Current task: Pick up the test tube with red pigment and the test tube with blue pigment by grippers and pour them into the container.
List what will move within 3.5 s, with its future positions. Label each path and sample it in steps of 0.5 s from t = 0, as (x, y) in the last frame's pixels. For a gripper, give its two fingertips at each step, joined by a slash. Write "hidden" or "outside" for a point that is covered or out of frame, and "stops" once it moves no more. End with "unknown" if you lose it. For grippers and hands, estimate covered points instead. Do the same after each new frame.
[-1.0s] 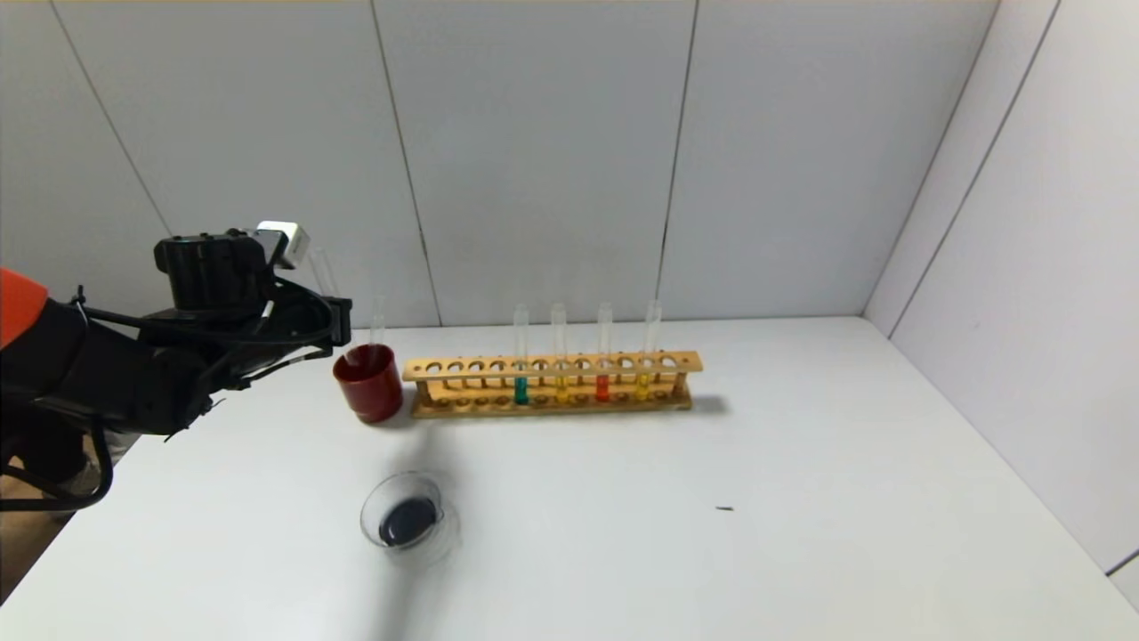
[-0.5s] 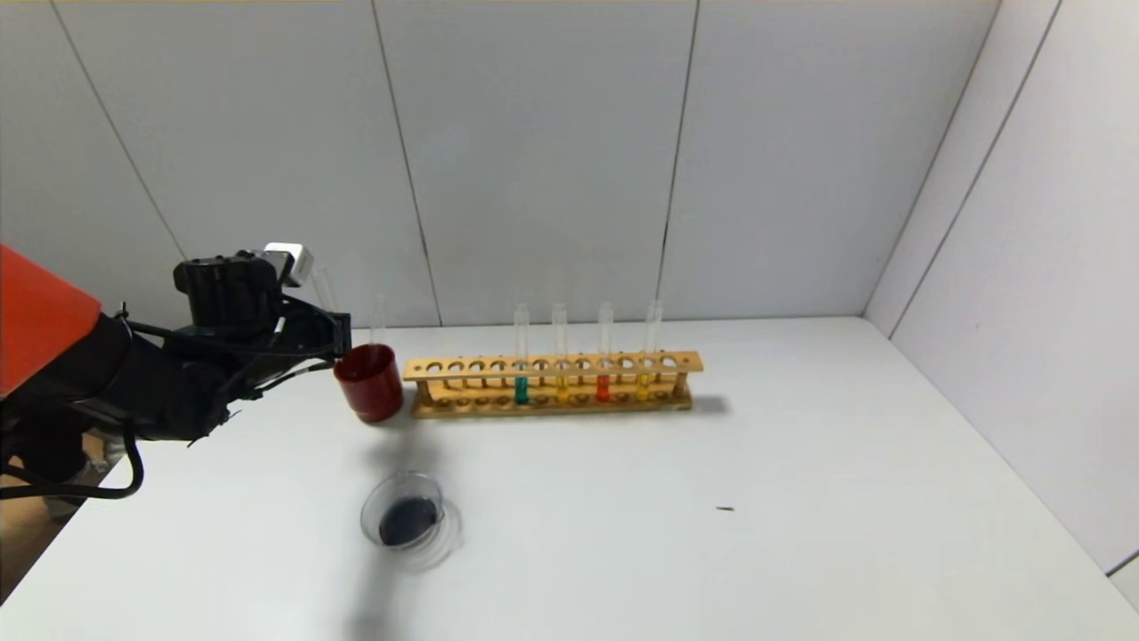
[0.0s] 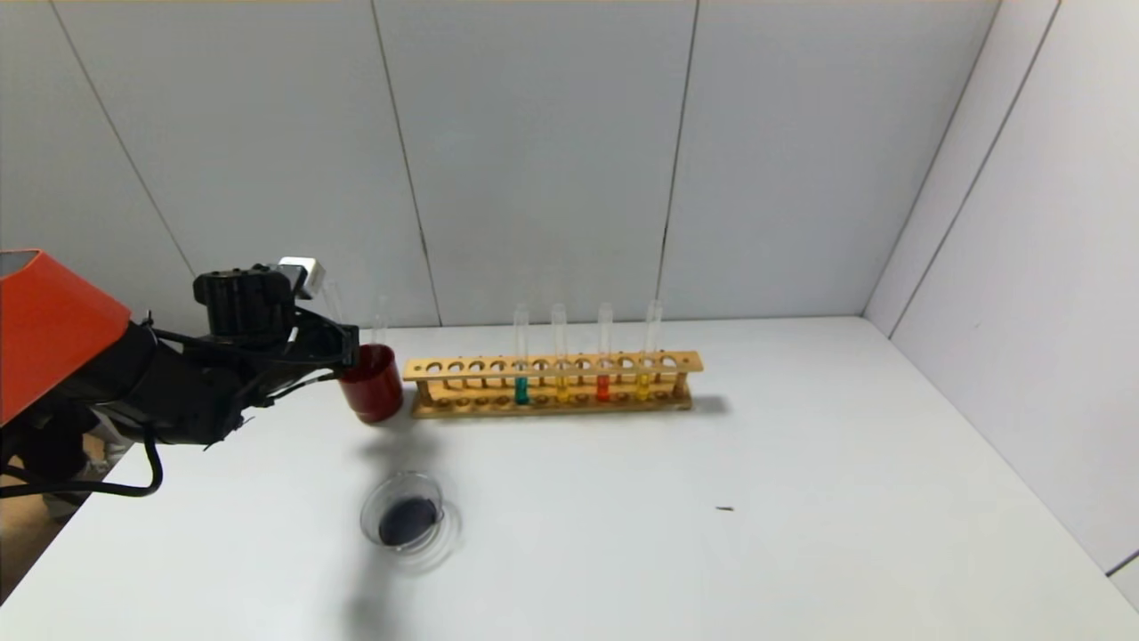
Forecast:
empty clear glass test tube: (351, 345) (369, 354) stops
robot's left gripper: (341, 324)/(352, 324) (327, 325)/(367, 327) (308, 317)/(376, 320) (229, 244)/(318, 248) outside/(49, 252) outside outside outside

